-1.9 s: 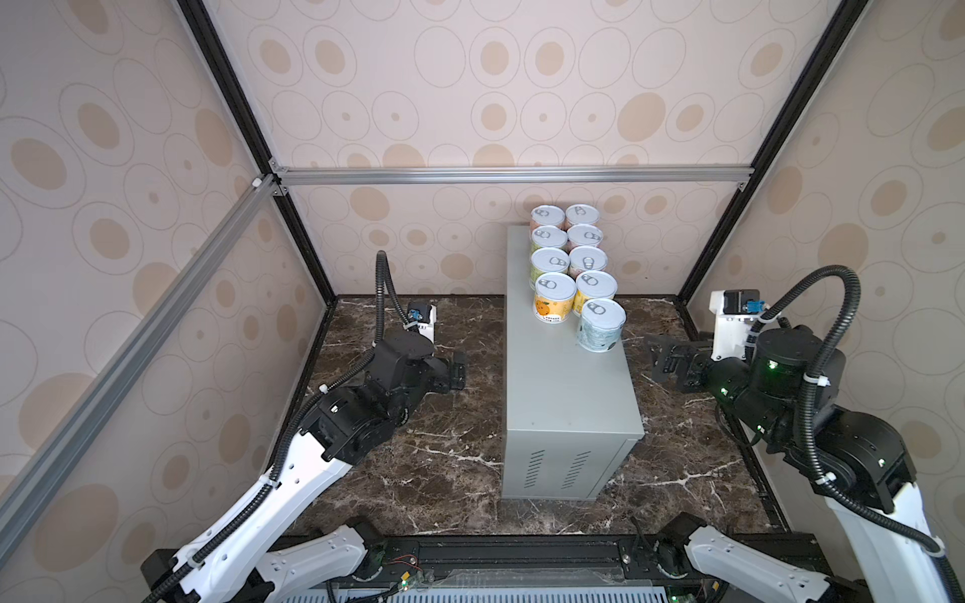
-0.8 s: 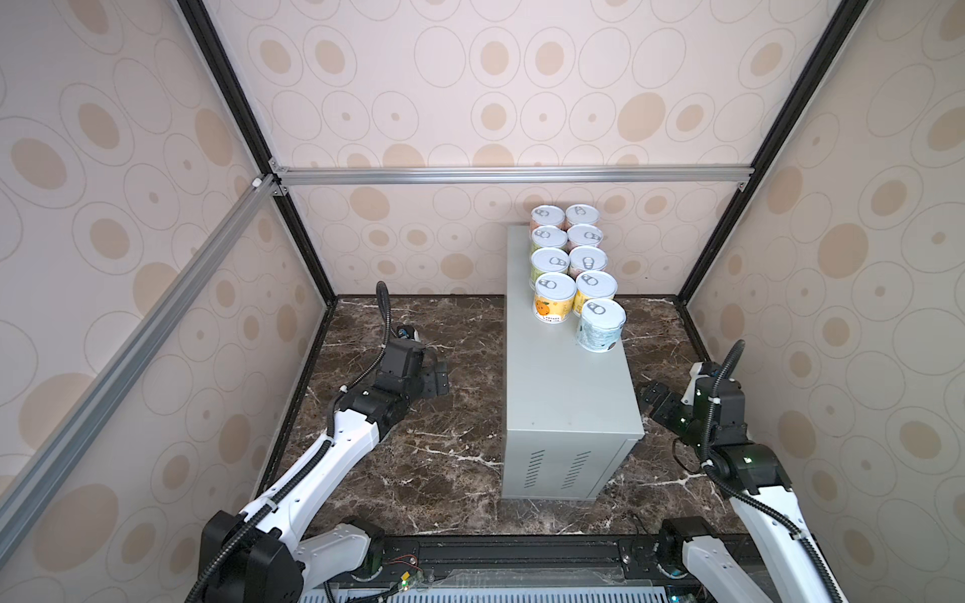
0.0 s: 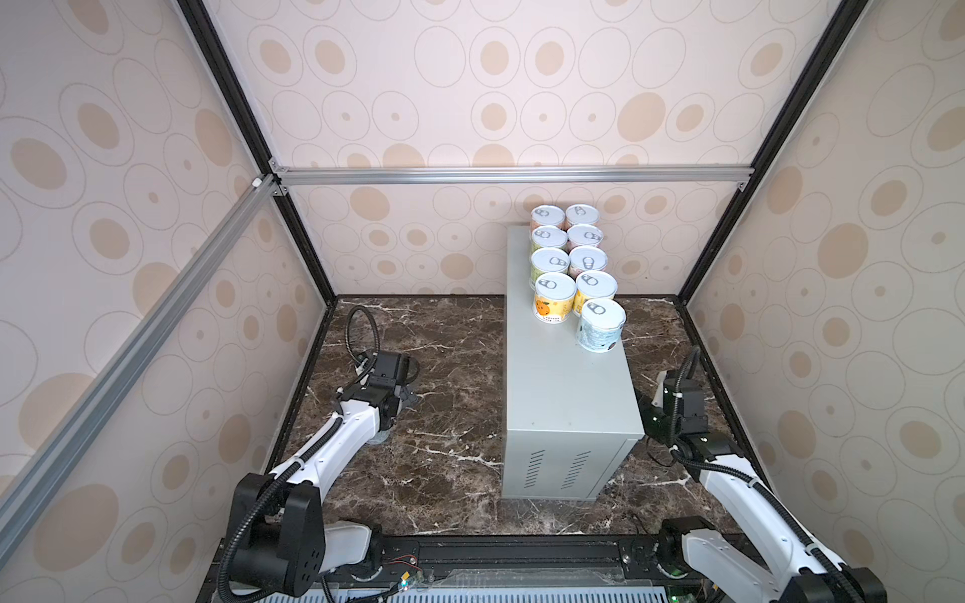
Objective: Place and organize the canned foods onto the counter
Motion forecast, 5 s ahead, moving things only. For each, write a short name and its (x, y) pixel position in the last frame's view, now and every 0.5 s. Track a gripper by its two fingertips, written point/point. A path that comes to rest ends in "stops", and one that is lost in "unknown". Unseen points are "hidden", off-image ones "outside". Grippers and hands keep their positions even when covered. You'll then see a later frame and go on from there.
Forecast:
light blue can with white lid: (378, 428) (378, 428) (380, 428) (381, 427) (382, 426) (383, 425) (384, 423) (384, 418) (383, 402) (387, 381) (403, 357)
robot's left gripper: (364, 410)/(398, 389) (357, 432)/(389, 409) (360, 436)/(392, 414) (358, 435)/(388, 412) (360, 437)/(388, 415) (362, 435)/(386, 416) (368, 431)/(391, 413) (371, 421)/(396, 405) (375, 401)/(402, 389) (377, 379)/(407, 369) (395, 354)/(427, 350)
robot's right gripper: (613, 395)/(641, 414) (608, 396)/(637, 414) (605, 396)/(632, 415) (603, 397)/(630, 415) (601, 398)/(629, 415) (601, 398)/(629, 415) (601, 397)/(629, 413) (604, 395)/(633, 410) (607, 391)/(637, 405) (611, 386)/(641, 400) (614, 379)/(645, 391)

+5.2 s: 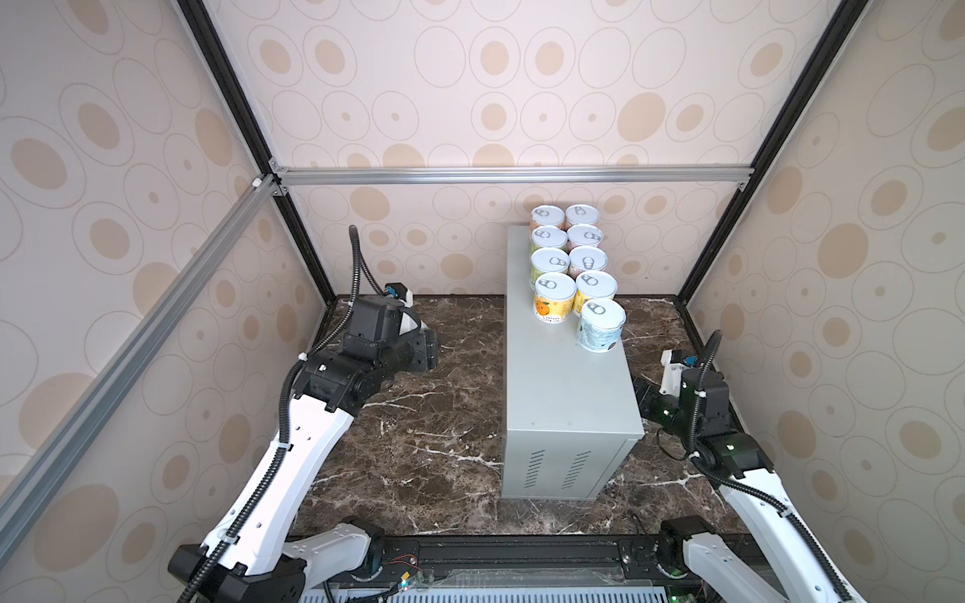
light blue can with white lid: (410, 345) (440, 323) (501, 312) (535, 323) (565, 332) (567, 333) (550, 338) (549, 339) (549, 338) (550, 333) (552, 328)
robot's left gripper: (406, 342)/(439, 340) (434, 324)/(469, 326) (483, 310)/(520, 319) (515, 324)/(552, 338) (532, 332)/(567, 348) (532, 330)/(573, 348) (512, 318)/(560, 337) (505, 340)/(542, 358) (517, 343)/(543, 355) (524, 339)/(547, 348) (525, 334)/(546, 341)

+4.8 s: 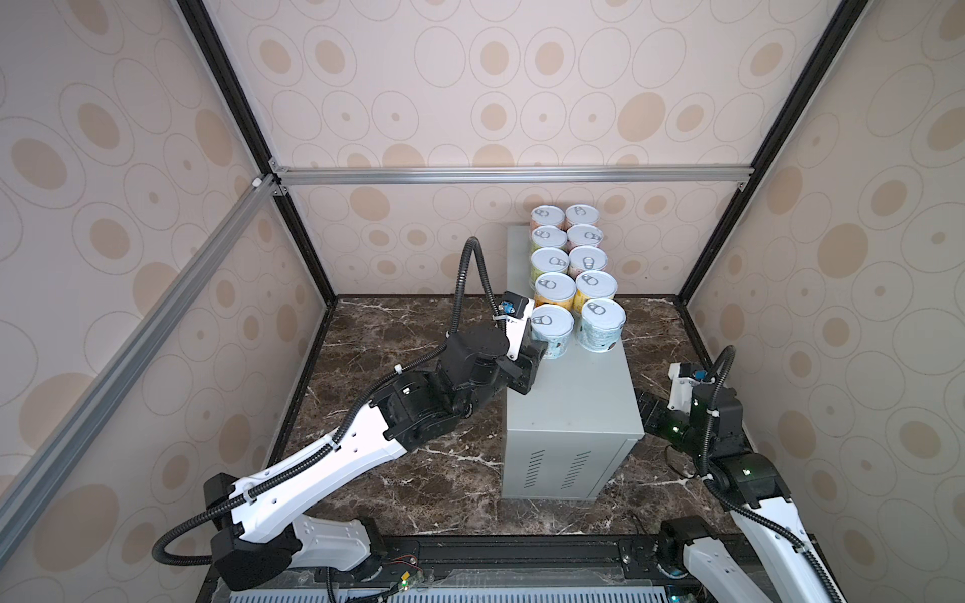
robot's left gripper: (523, 336)/(545, 344) (531, 337)/(551, 344) (534, 334)/(554, 342) (529, 330)/(555, 339) (463, 334)/(510, 343) (412, 381)/(457, 385) (365, 377)/(407, 364) (355, 382)/(393, 371) (355, 377)/(393, 368) (351, 389)/(390, 380) (357, 380)/(395, 372)
robot's right gripper: (618, 392)/(649, 405) (618, 393)/(650, 406) (619, 393)/(650, 405) (620, 394)/(652, 406) (630, 394)/(665, 406) (633, 398)/(671, 410) (635, 393)/(675, 404) (634, 380)/(673, 389) (636, 376)/(673, 385) (636, 390)/(674, 400) (618, 386)/(656, 388)

